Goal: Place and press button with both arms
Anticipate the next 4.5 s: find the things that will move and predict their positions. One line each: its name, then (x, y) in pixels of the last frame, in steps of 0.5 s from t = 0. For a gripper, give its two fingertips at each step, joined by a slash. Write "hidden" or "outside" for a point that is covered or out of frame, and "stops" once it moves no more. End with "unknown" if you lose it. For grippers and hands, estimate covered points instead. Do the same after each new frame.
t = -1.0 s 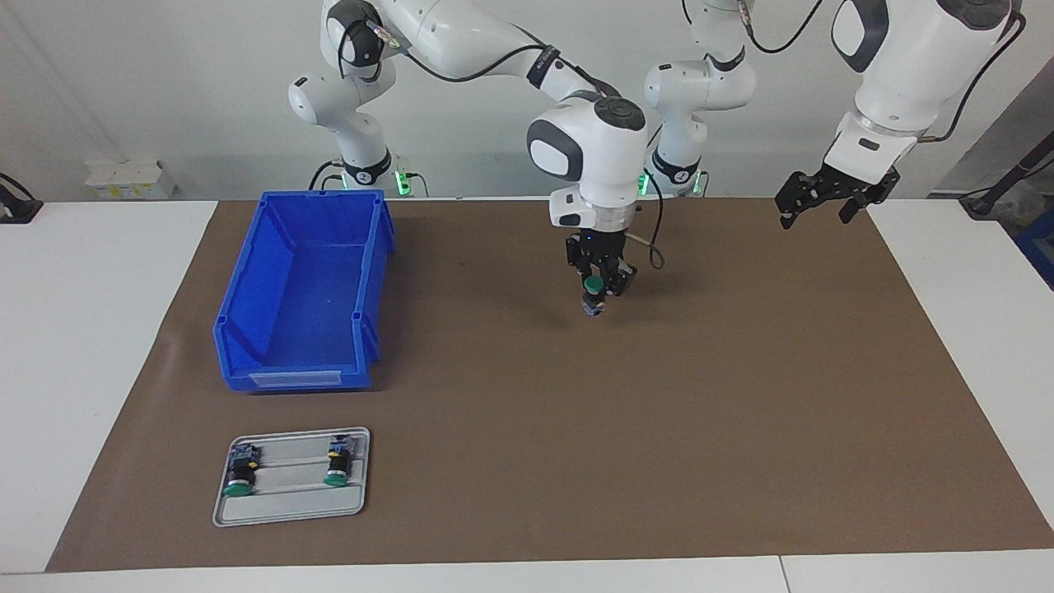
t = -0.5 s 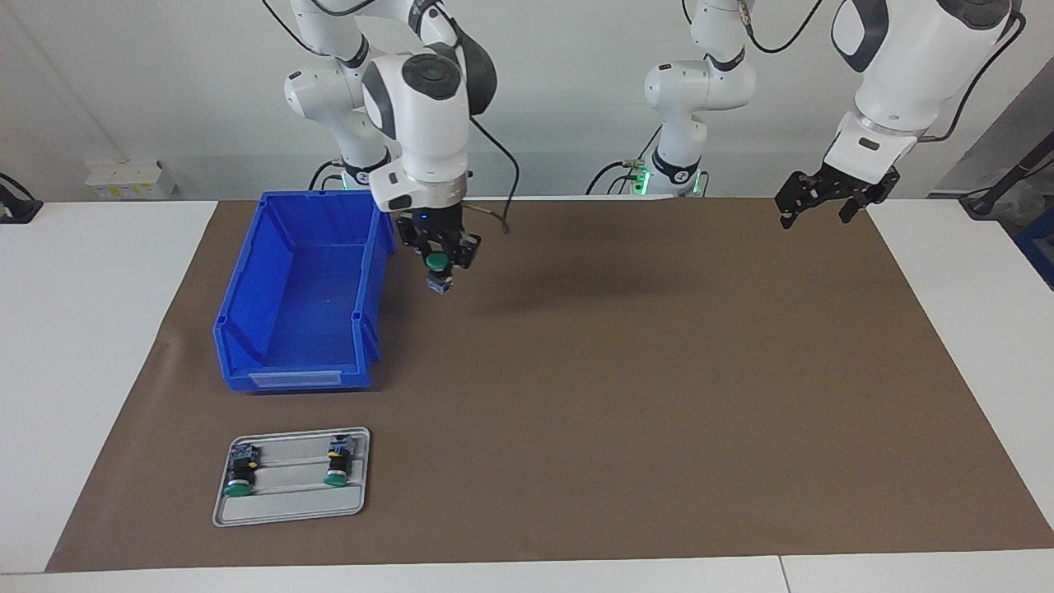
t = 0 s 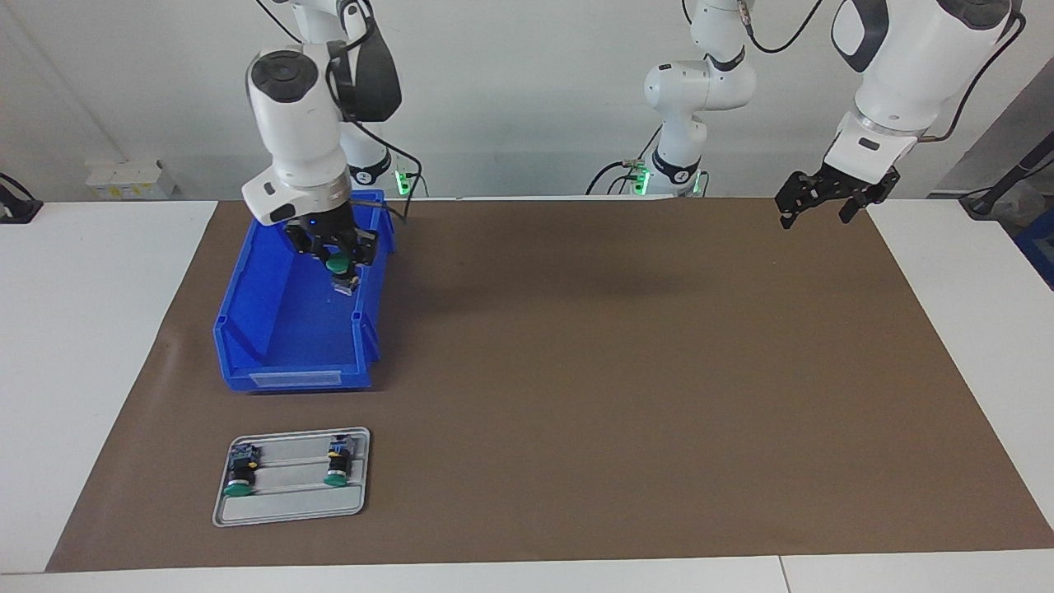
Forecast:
green push button: (341, 273) (291, 293) (296, 336) (300, 341) (310, 344) stops
robot's right gripper: (312, 272)/(333, 275) (285, 304)/(307, 304) (286, 335)/(307, 333) (298, 342)/(318, 340) (294, 343)/(326, 340) (271, 331)/(319, 330) (238, 275)/(292, 278) (213, 232)/(273, 235) stops

